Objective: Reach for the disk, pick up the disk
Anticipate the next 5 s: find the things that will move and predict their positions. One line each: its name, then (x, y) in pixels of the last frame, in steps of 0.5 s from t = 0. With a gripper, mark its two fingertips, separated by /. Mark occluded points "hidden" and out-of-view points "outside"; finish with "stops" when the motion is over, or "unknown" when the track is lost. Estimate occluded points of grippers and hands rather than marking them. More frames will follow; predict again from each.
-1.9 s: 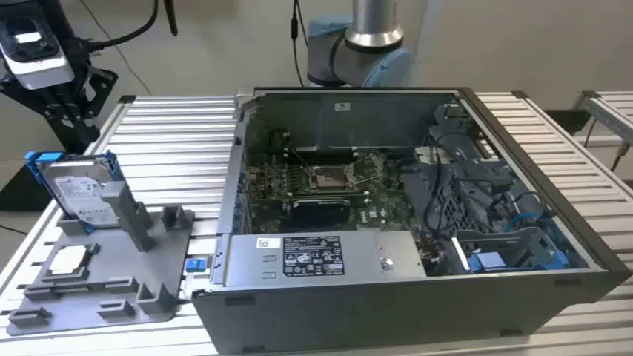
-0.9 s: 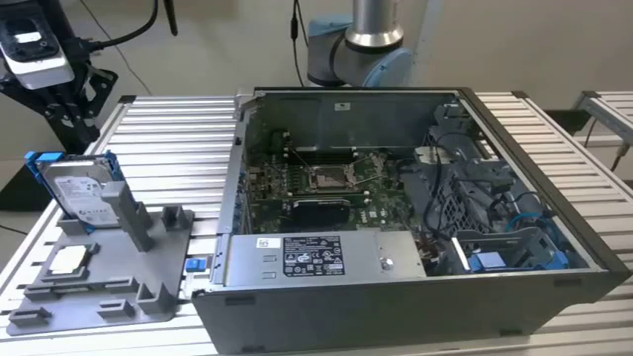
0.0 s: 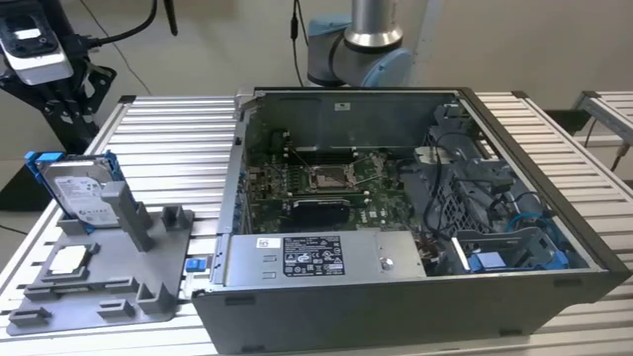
black robot gripper: (85, 138)/(93, 137) (76, 138)/(84, 137) (67, 137)/(75, 136) (56, 138)/(64, 137) (46, 139)/(54, 138) (36, 139)/(44, 138) stops

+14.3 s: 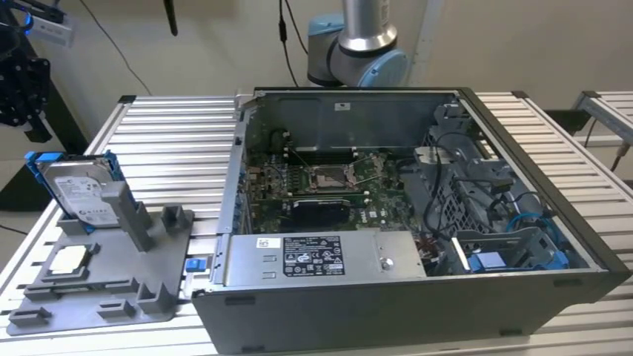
black robot gripper: (40, 141)/(43, 137) (36, 144)/(46, 135) (33, 147)/(49, 133) (30, 150)/(52, 130) (26, 153)/(55, 128) (29, 157)/(58, 131) (32, 161)/(61, 135) (35, 165)/(64, 139) (37, 168)/(66, 141) (39, 171)/(68, 144) (40, 173)/(69, 146)

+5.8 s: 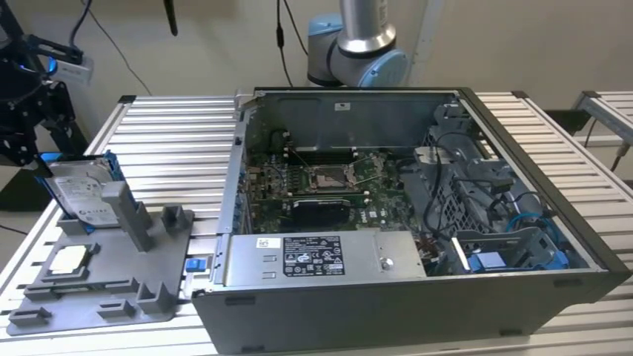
black robot gripper: (44, 178)/(73, 151) (46, 182)/(75, 155) (48, 186)/(77, 159) (52, 190)/(80, 164) (55, 194)/(82, 167) (58, 197)/(86, 171) (62, 200)/(88, 173) (62, 201)/(89, 174) (63, 202)/(90, 175) (65, 201)/(87, 178) (66, 199)/(84, 181)

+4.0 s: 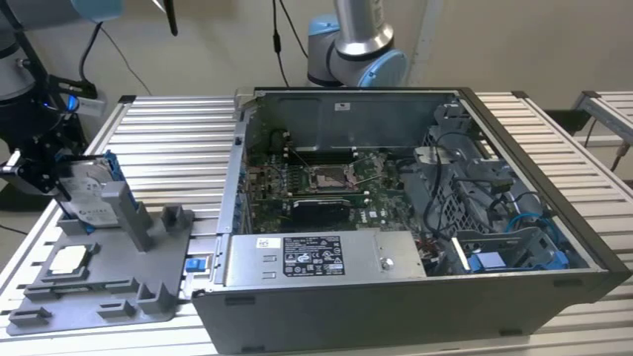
black robot gripper: (63, 202)/(90, 175) (65, 201)/(87, 178) (66, 199)/(84, 181) (68, 198)/(81, 184) (70, 197)/(78, 188) stops

